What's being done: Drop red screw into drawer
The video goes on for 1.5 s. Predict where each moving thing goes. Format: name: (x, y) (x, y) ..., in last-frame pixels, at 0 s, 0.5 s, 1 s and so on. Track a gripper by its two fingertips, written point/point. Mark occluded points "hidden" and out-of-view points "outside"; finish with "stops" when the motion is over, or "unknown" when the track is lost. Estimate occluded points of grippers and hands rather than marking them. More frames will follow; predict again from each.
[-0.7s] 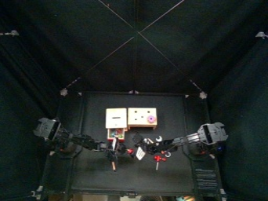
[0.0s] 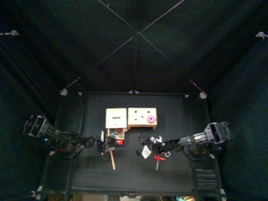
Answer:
red screw: (119, 142) (117, 138) (115, 134) (115, 136)
robot's left gripper: (119, 139)/(118, 145) (113, 132)/(113, 138) (114, 132)/(114, 138) (115, 131)/(115, 139)

